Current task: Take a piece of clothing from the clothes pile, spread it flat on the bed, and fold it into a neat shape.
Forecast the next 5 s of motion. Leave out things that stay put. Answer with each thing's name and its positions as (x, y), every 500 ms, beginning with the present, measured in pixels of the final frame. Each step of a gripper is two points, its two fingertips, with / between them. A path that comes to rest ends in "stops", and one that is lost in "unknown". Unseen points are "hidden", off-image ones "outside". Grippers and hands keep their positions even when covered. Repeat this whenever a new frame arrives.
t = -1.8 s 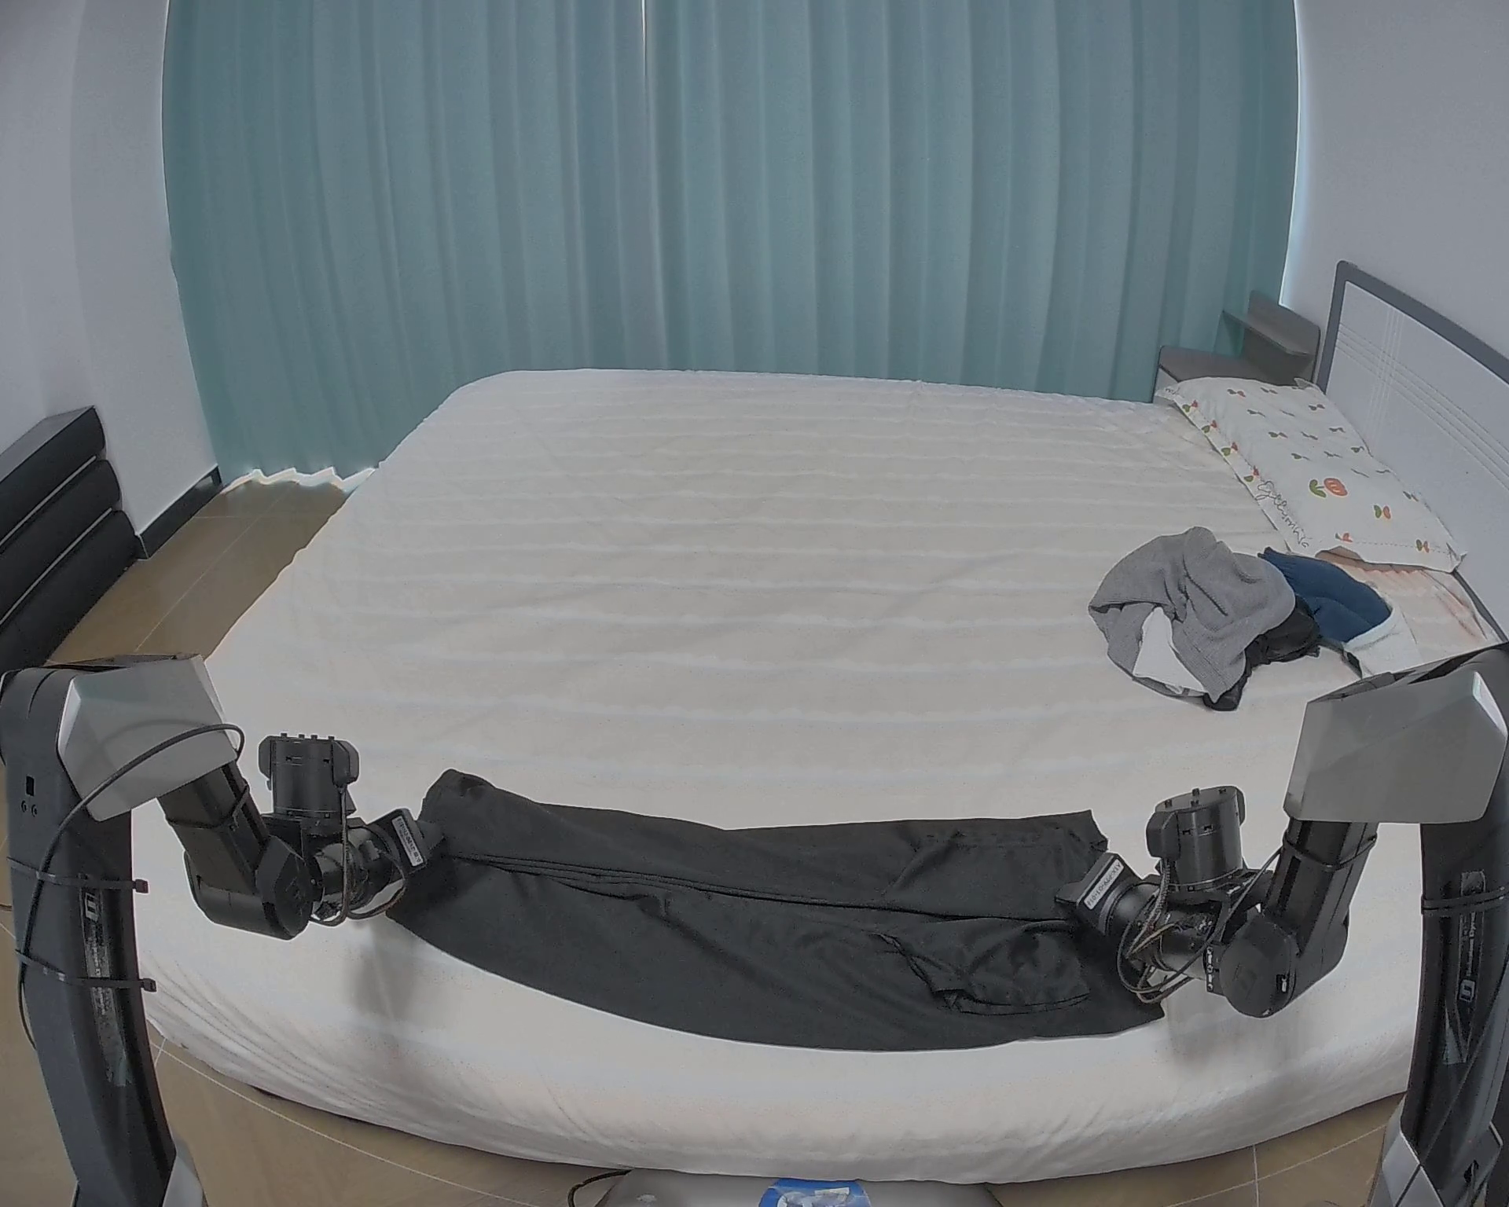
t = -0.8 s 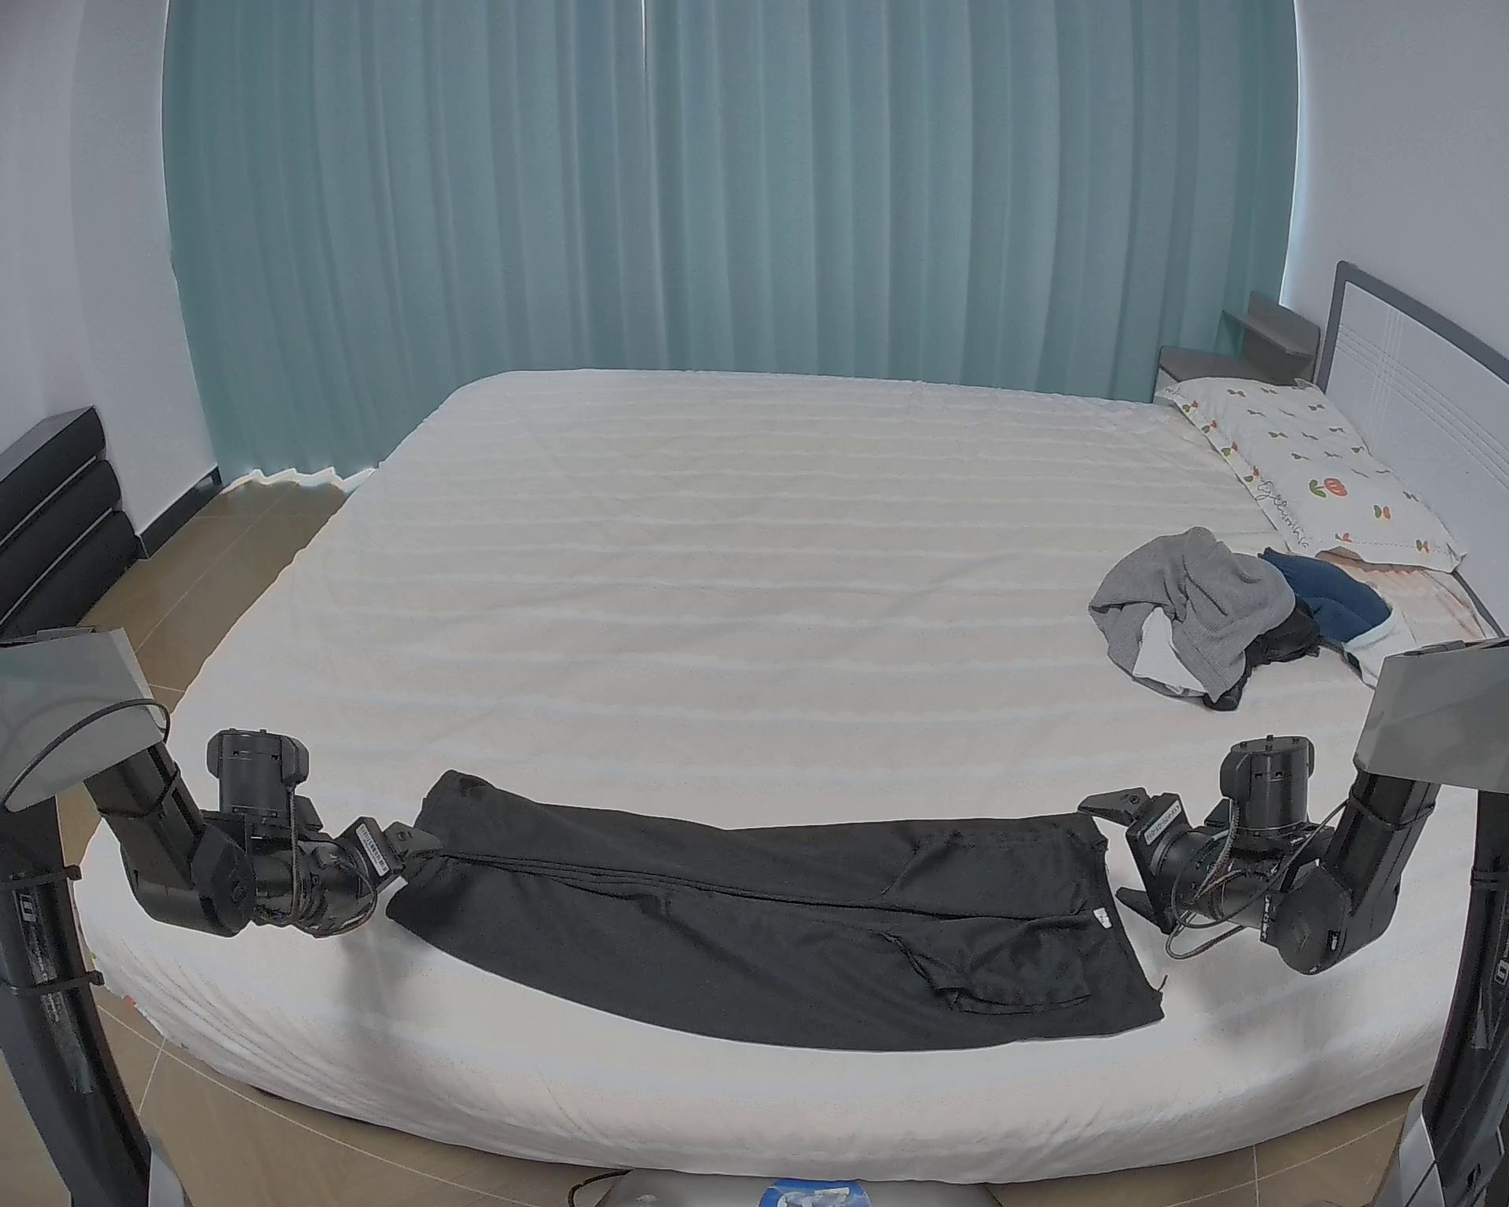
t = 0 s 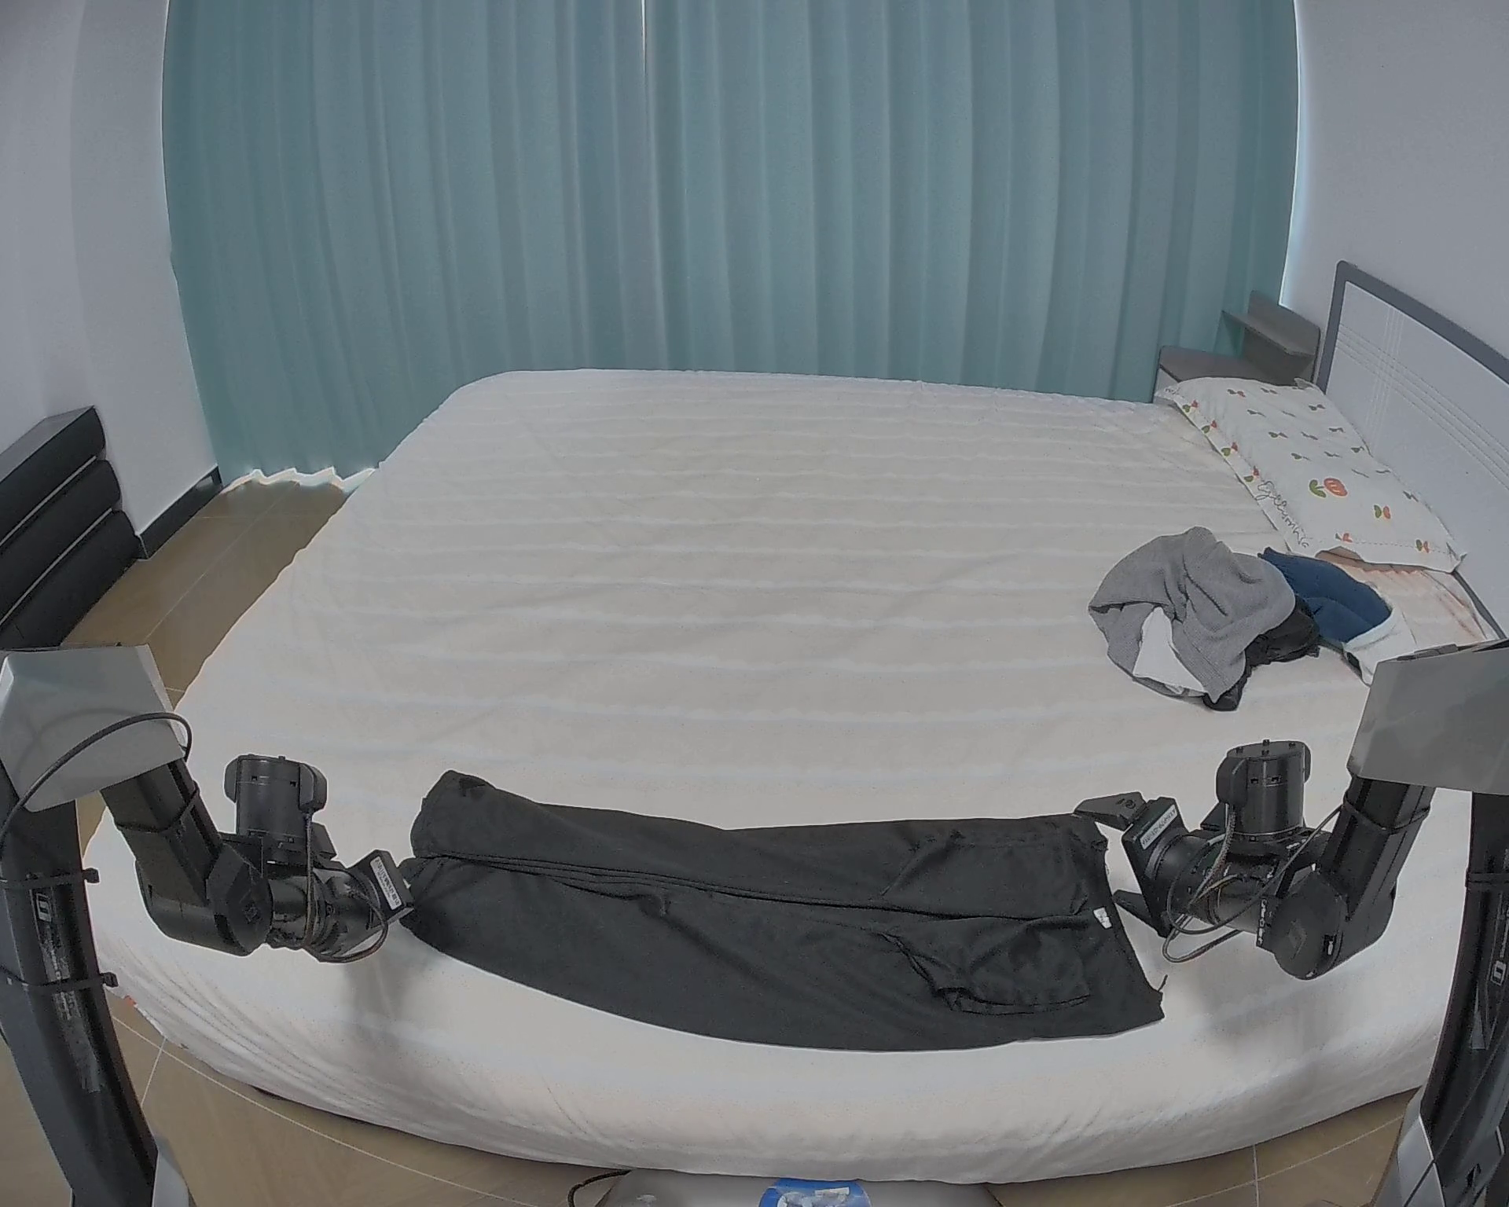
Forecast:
black trousers: (788, 919) (783, 921) (778, 923) (776, 924) (776, 924) (776, 924) (776, 924) (773, 924) (750, 923) (731, 918) (728, 901)
robot's left gripper: (403, 915)/(407, 912) (378, 931)/(382, 929) (364, 937)/(375, 932) (337, 899)/(403, 842) (385, 848)/(456, 806) (412, 867)/(486, 838) (442, 844)/(448, 842) (421, 837)/(426, 834) (381, 827)/(386, 824) (360, 830)/(364, 827) (367, 823)/(371, 820)

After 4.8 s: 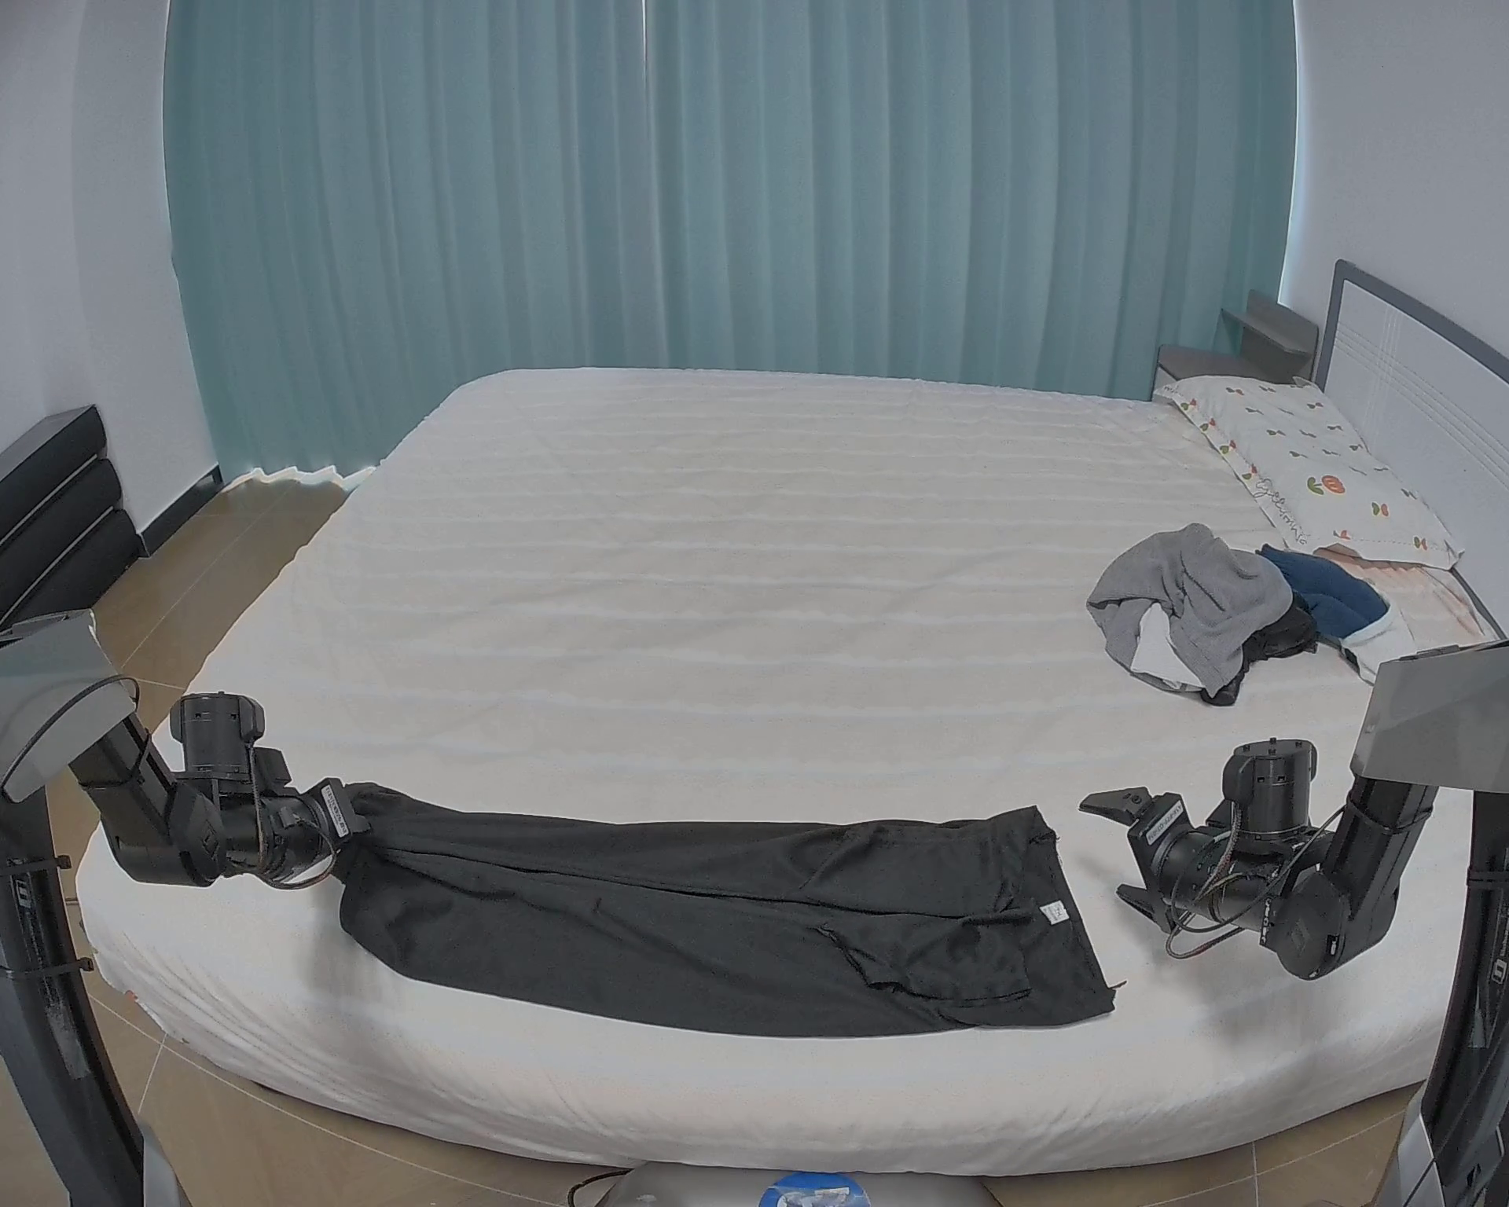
black trousers: (726, 915) (729, 893) (714, 894) (673, 901) (616, 910) (571, 918) (571, 919) (575, 919) (611, 919) (712, 919) (810, 920)
robot's left gripper: (360, 830)/(365, 827) (394, 802)/(399, 797) (440, 794)/(446, 789) (547, 816)/(555, 812) (671, 822)/(679, 818) (652, 868)/(735, 827) (562, 889)/(658, 824) (451, 875)/(512, 784) (421, 885)/(472, 798) stops
robot's right gripper: (1089, 795)/(1122, 878) (1087, 797)/(1120, 881) (1085, 799)/(1119, 882) (1085, 800)/(1119, 883) (1083, 803)/(1118, 885) (1082, 806)/(1119, 887) (1082, 807)/(1119, 889) (1082, 807)/(1118, 888) (1077, 815)/(1116, 894) (1077, 811)/(1115, 890) (1029, 827)/(1083, 892)

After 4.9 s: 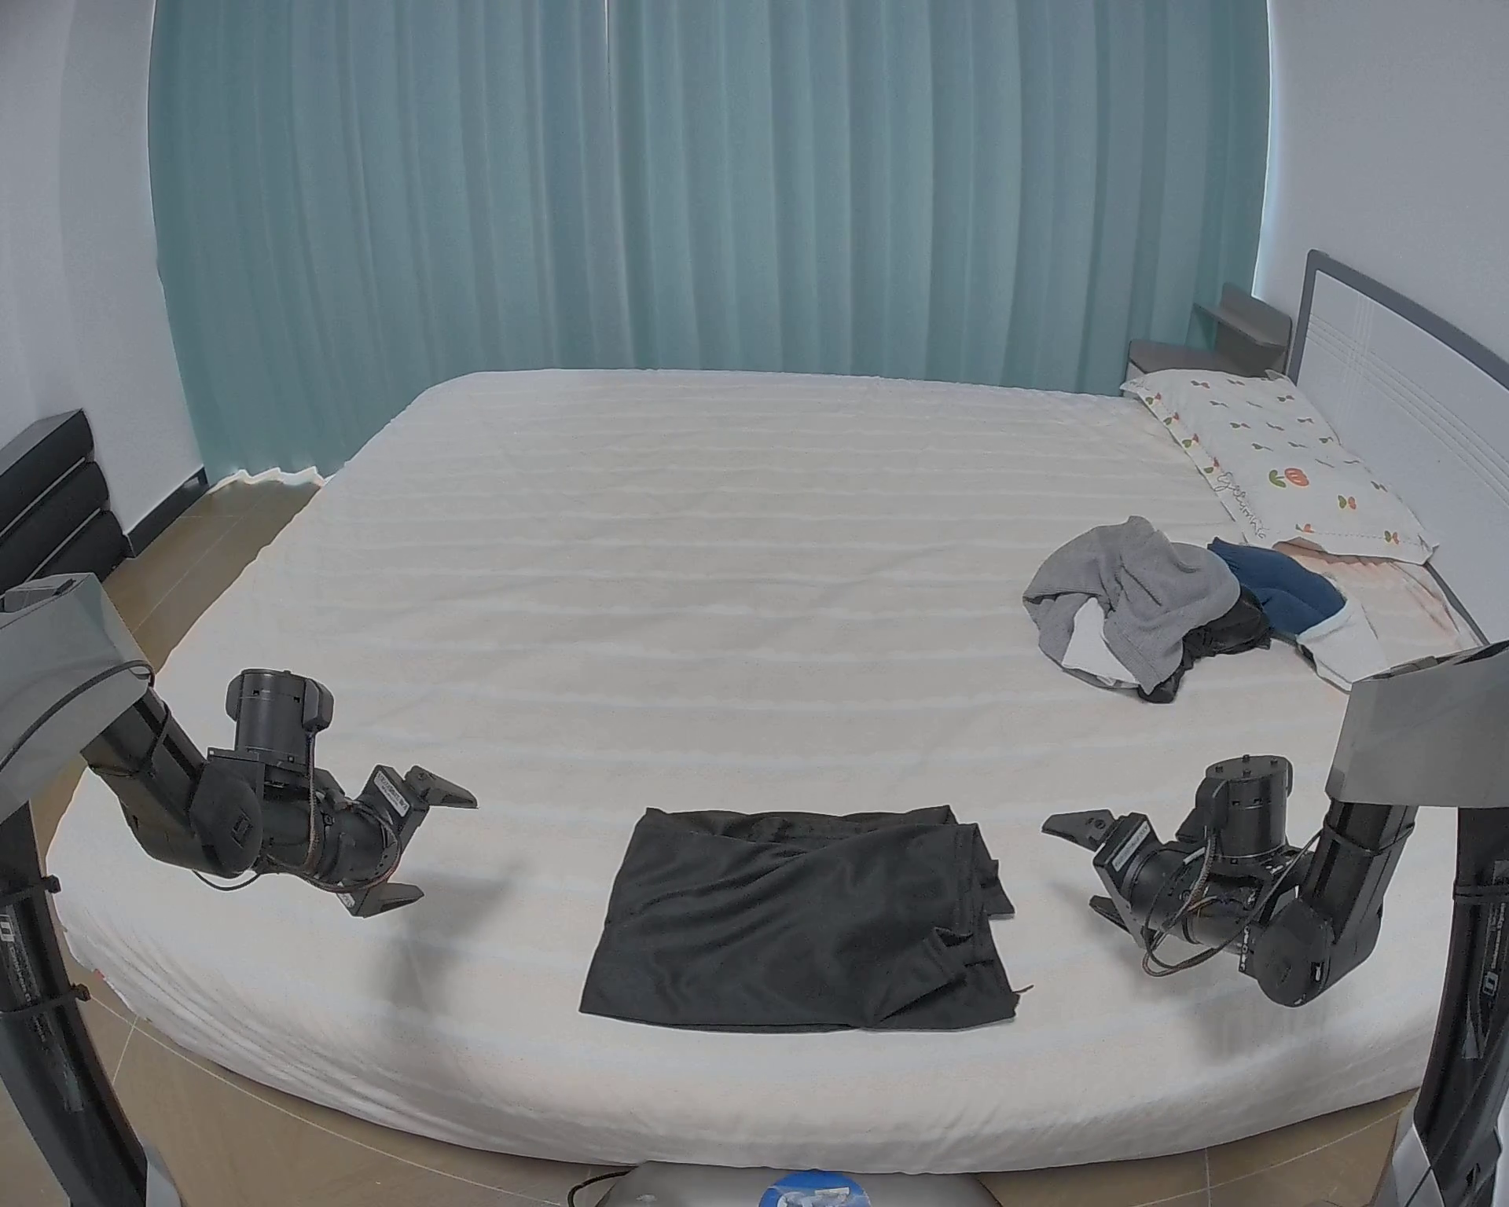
black trousers: (804, 919) (835, 922) (867, 925) (882, 926) stops
robot's right gripper: (1043, 819)/(1090, 891) (1014, 867)/(1084, 914) (1032, 929)/(1065, 941) (1091, 959)/(1095, 959) (1068, 956)/(1144, 966) (1066, 834)/(1132, 877) (1020, 781)/(1066, 845) (1055, 818)/(1058, 821) (1079, 826)/(1081, 829) (1072, 805)/(1097, 843) (1056, 868)/(1099, 913)

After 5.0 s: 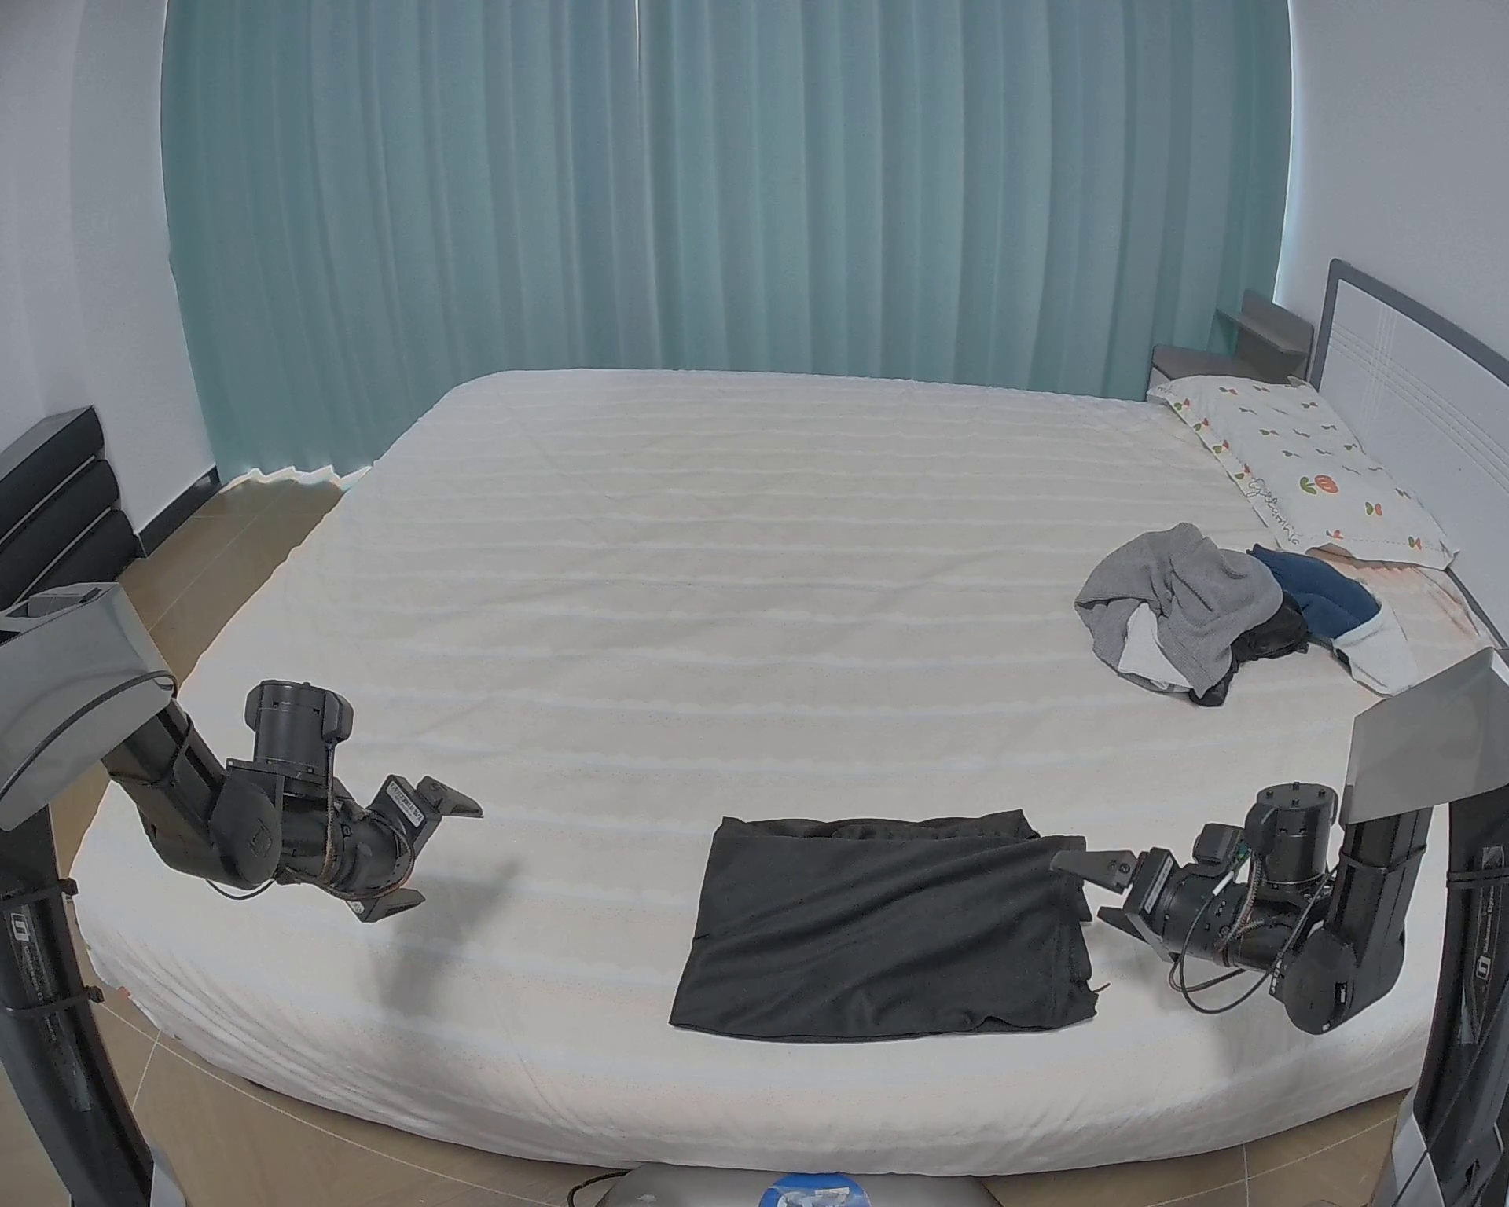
black trousers: (887, 926) (883, 895) (882, 886) (883, 887) (887, 888) (891, 889) (891, 892) (893, 905) (895, 921) stops
robot's right gripper: (1057, 862)/(1101, 909) (1042, 906)/(1088, 942) (1015, 898)/(1065, 932) (1047, 922)/(1050, 924) (1080, 933)/(1083, 934) (1095, 940)/(1098, 941) (1095, 955)/(1098, 956) (1067, 899)/(1119, 930) (1052, 810)/(1098, 857) (1041, 801)/(1086, 846) (1076, 814)/(1078, 817)

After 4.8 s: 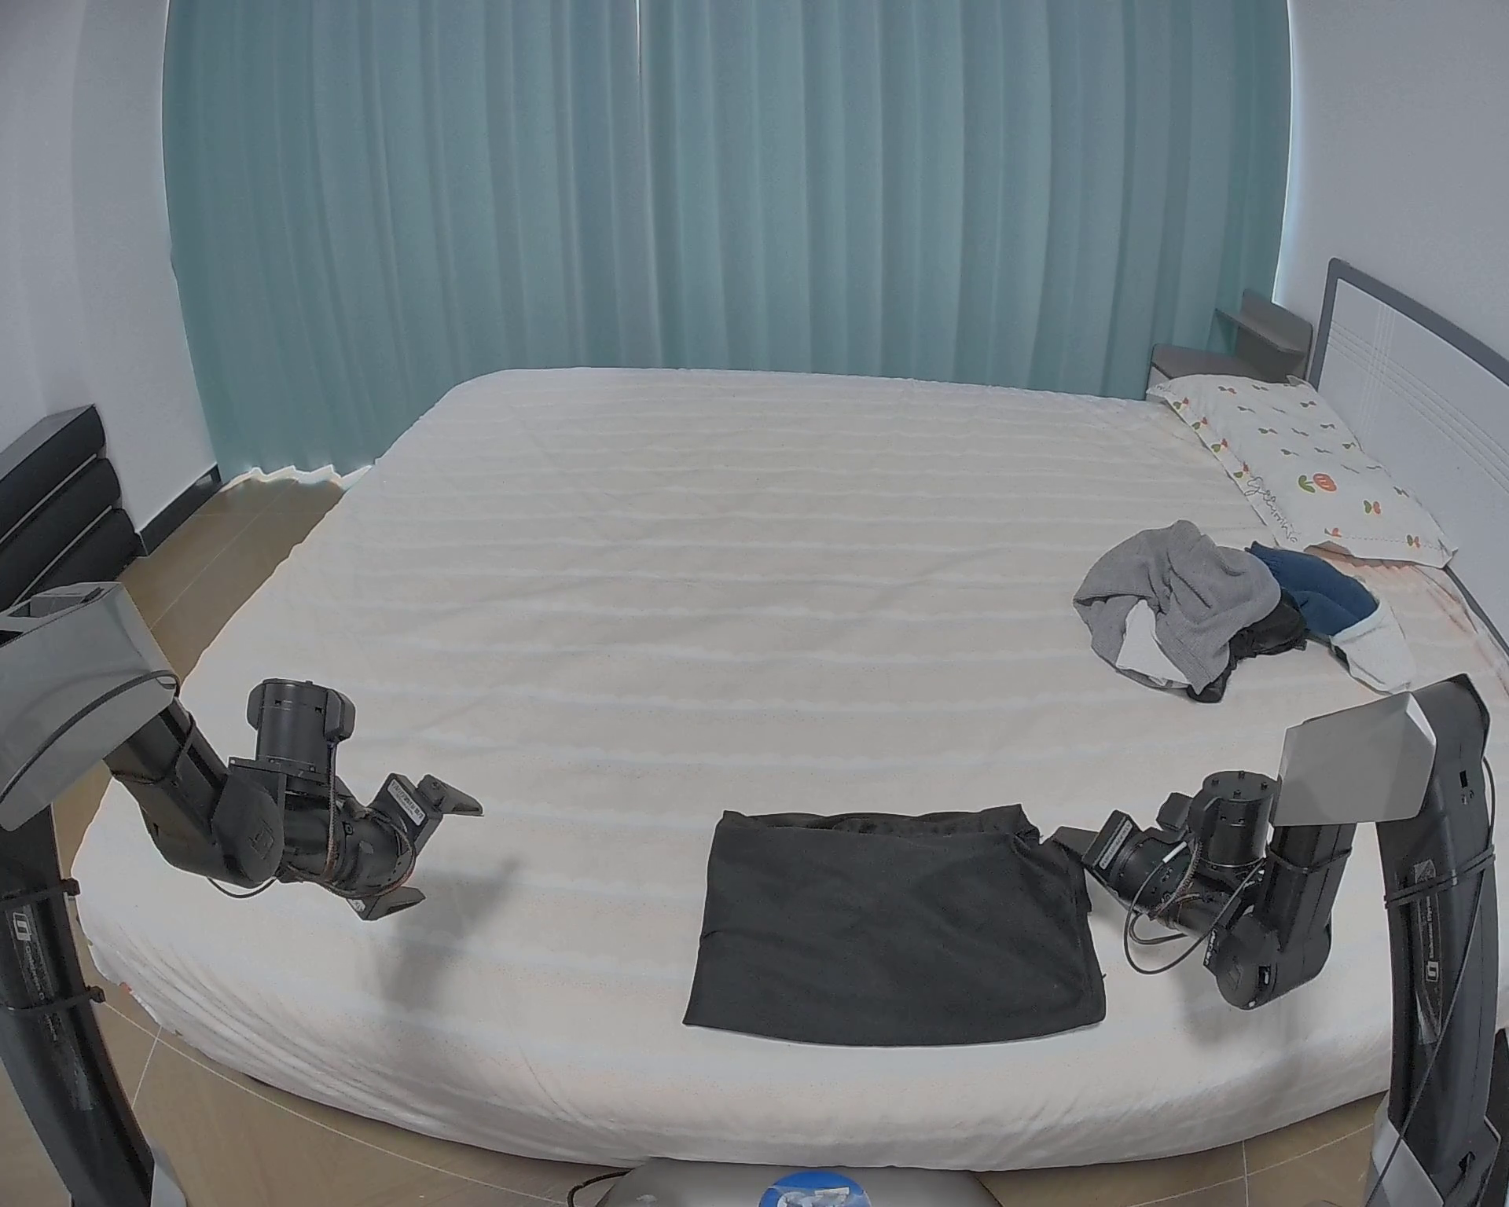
black trousers: (896, 929) (898, 926) (898, 924) (898, 922) (898, 922) (898, 919) (894, 872) (879, 865) (845, 873) (811, 881) (797, 884)
robot's left gripper: (422, 895)/(478, 812) (422, 895)/(478, 813) (422, 895)/(477, 813) (422, 895)/(477, 813) (420, 898)/(476, 815) (438, 894)/(490, 805) (448, 894)/(500, 805) (473, 884)/(530, 796) (503, 857)/(567, 777) (565, 848)/(646, 802) (606, 859)/(690, 819)
robot's right gripper: (1067, 822)/(1070, 824) (1083, 812)/(1085, 815) (1089, 812)/(1091, 815) (1090, 814)/(1093, 817) (1080, 775)/(1116, 835) (1090, 762)/(1121, 827) stops

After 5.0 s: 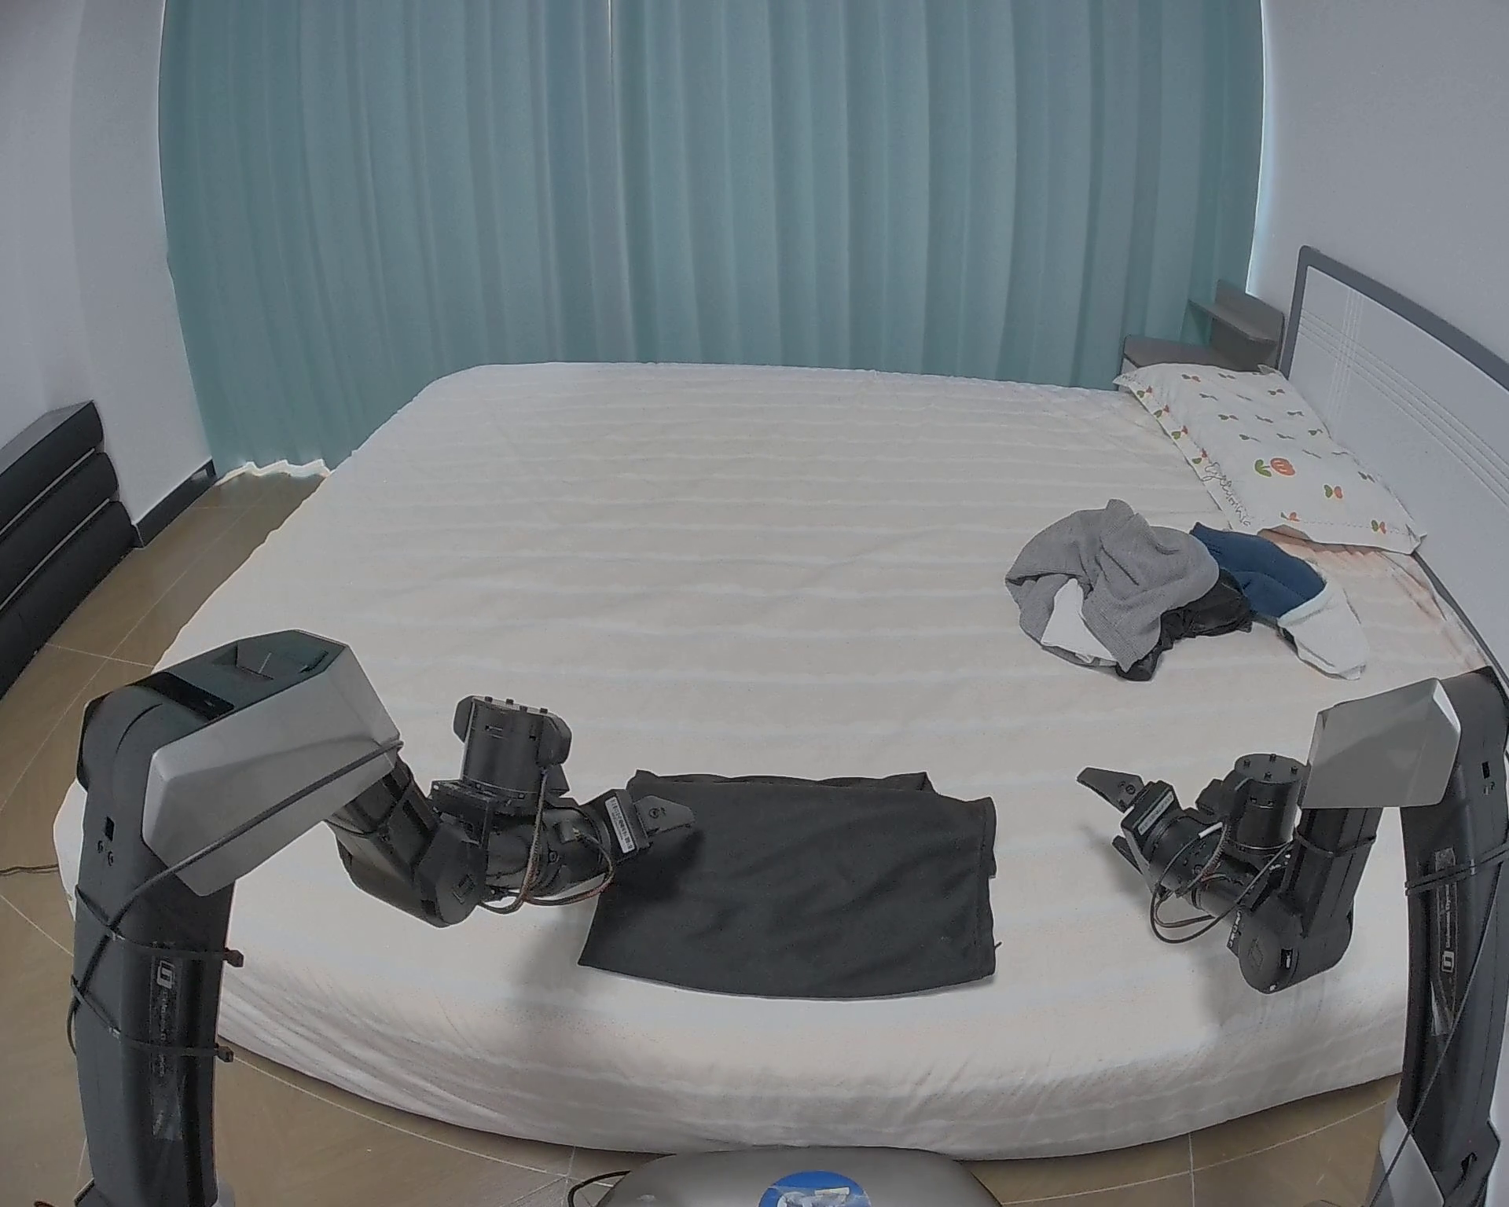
robot's left gripper: (606, 859)/(690, 819) (630, 860)/(678, 834) (646, 848)/(652, 845) (635, 852)/(641, 848) (619, 847)/(625, 843) (612, 852)/(618, 849) (611, 852)/(617, 848) (609, 852)/(615, 849) (610, 856)/(621, 849) (572, 879)/(654, 826) (541, 866)/(621, 801)
robot's right gripper: (1089, 766)/(1120, 831) (1089, 767)/(1120, 831) (1088, 768)/(1120, 833) (1088, 768)/(1120, 833) (1088, 769)/(1120, 834) (1088, 767)/(1118, 836) (1065, 778)/(1098, 846) (1032, 792)/(1069, 859) (1030, 795)/(1067, 862) (1030, 797)/(1067, 863) (986, 827)/(1039, 881)

